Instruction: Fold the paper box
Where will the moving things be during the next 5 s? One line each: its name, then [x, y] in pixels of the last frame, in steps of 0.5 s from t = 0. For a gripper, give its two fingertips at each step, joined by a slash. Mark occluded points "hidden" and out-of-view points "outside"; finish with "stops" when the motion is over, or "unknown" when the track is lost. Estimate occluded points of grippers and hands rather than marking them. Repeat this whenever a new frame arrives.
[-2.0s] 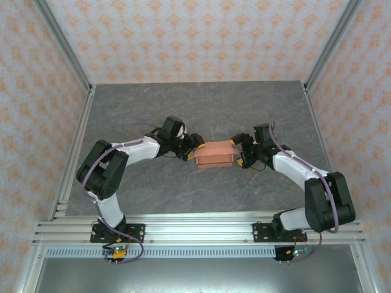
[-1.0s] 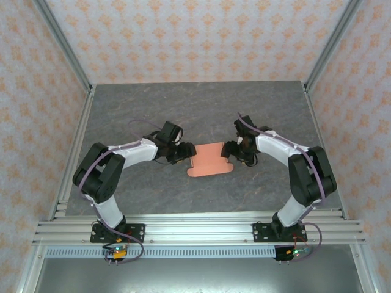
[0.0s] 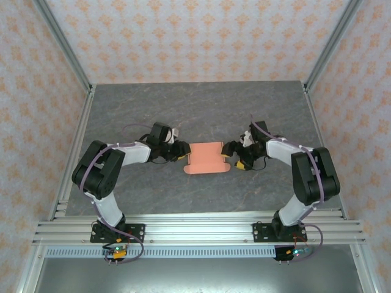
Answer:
pink paper box: [206, 157] [204, 154] [202, 152] [200, 150] [202, 146] [206, 142] [207, 141] [210, 142] [207, 142] [202, 145] [200, 147]
robot's left gripper: [186, 155]/[190, 152] [184, 152]/[187, 150] [182, 152]/[184, 150] [180, 152]/[183, 150] [166, 145]/[180, 145] [184, 146]/[196, 164] [192, 136]/[202, 153] [202, 139]/[207, 151] [193, 136]/[198, 148] [191, 138]/[198, 151] [169, 139]/[182, 139]
robot's right gripper: [222, 155]/[235, 164] [214, 152]/[225, 162] [213, 144]/[224, 154] [203, 142]/[210, 149] [204, 140]/[209, 148] [211, 138]/[215, 147] [211, 139]/[215, 149] [212, 140]/[215, 150] [222, 131]/[227, 145] [231, 133]/[239, 145] [220, 148]/[234, 151]

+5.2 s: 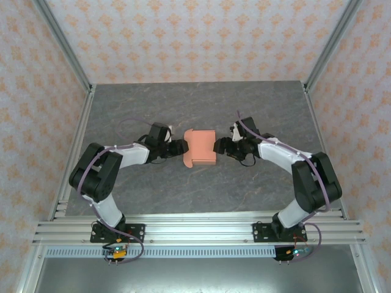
pink paper box: [200, 147] [202, 145] [204, 143] [206, 140] [210, 139] [211, 138] [211, 138] [210, 138] [210, 138] [210, 138] [206, 144]
robot's left gripper: [177, 150]/[187, 147] [185, 147]/[193, 144] [188, 149]/[196, 145] [199, 146]/[205, 143] [209, 138]/[215, 136] [213, 133]/[219, 130] [215, 132]/[223, 129] [200, 122]/[211, 118] [151, 126]/[167, 119] [145, 132]/[161, 125] [144, 133]/[161, 127]
robot's right gripper: [215, 150]/[227, 154] [211, 146]/[216, 149] [213, 145]/[216, 148] [218, 141]/[221, 145] [218, 140]/[221, 145] [217, 139]/[221, 145] [217, 138]/[222, 145] [226, 126]/[236, 133] [207, 122]/[224, 123] [201, 132]/[216, 130] [200, 141]/[209, 136]

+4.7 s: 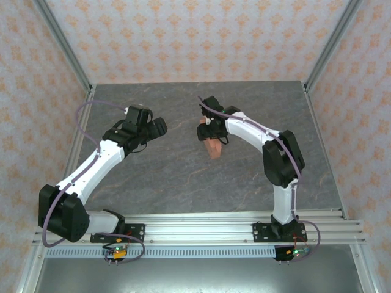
pink paper box: [210, 138] [203, 148] [203, 152] [203, 154] [203, 154] [203, 154] [203, 154] [203, 154] [202, 154] [202, 154] [202, 151]
robot's left gripper: [144, 133]/[161, 126] [144, 140]/[161, 134] [145, 148]/[161, 142] [158, 149]/[174, 148] [165, 146]/[183, 151] [174, 143]/[188, 149] [178, 144]/[189, 148] [176, 146]/[184, 148] [180, 145]/[185, 146] [178, 144]/[186, 145] [181, 147]/[188, 147]
robot's right gripper: [202, 136]/[215, 134] [199, 150]/[205, 143] [204, 158]/[203, 146] [204, 155]/[201, 139] [213, 142]/[226, 130] [217, 147]/[227, 142] [218, 146]/[224, 142] [220, 148]/[226, 144] [220, 147]/[223, 146] [220, 147]/[222, 146] [218, 141]/[220, 141]

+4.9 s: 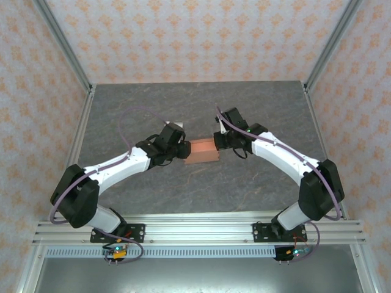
robot's left gripper: [180, 147]/[188, 147] [182, 147]/[187, 147] [182, 147]/[187, 147] [182, 147]/[187, 147] [180, 145]/[186, 144] [181, 140]/[184, 140] [177, 141]/[182, 141] [177, 140]/[187, 142] [181, 139]/[183, 140] [178, 137]/[186, 141] [183, 138]/[187, 139]

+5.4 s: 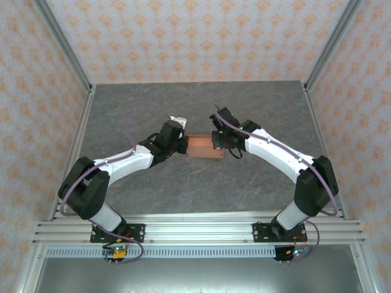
robot's right gripper: [220, 141]/[222, 140] [219, 144]/[222, 144] [221, 144]/[223, 144] [221, 144]/[223, 143] [221, 143]/[223, 143] [220, 142]/[222, 142] [220, 141]/[222, 141] [219, 139]/[224, 138] [224, 134]/[237, 132] [225, 128]/[231, 129] [221, 133]/[228, 134]

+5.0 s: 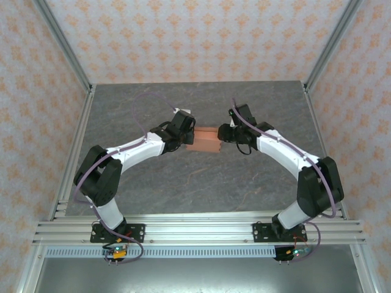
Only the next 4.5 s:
robot's right gripper: [221, 134]/[228, 135] [221, 138]/[222, 138] [220, 135]/[227, 135] [222, 132]/[223, 132] [222, 134]/[222, 134] [222, 132]/[231, 130] [216, 144]/[221, 129] [213, 146]/[215, 133] [211, 141]/[215, 126] [212, 139]/[214, 129]

